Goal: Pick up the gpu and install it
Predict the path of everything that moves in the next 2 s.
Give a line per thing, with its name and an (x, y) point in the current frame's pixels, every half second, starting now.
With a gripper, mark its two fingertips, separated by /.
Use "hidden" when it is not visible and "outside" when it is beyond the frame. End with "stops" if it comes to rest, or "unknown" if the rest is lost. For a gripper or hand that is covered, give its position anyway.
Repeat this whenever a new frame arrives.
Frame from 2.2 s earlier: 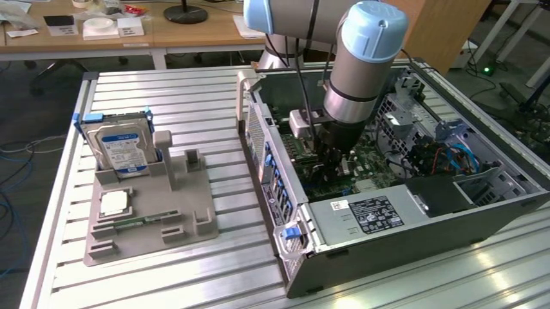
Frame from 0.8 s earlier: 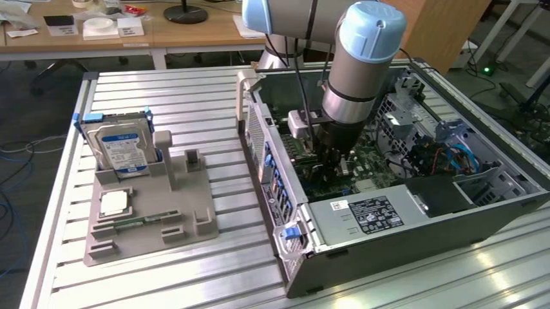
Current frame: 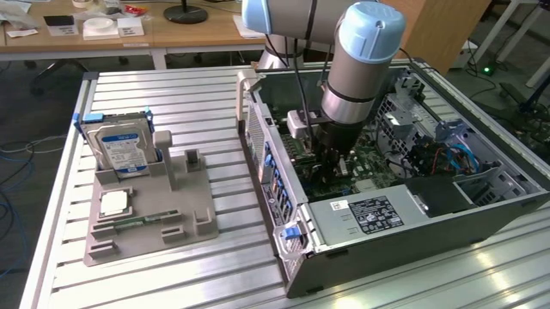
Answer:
gripper: (317, 177)/(321, 187) (318, 175)/(322, 185) (320, 168)/(325, 179) (323, 161)/(328, 171) (325, 153)/(330, 164)

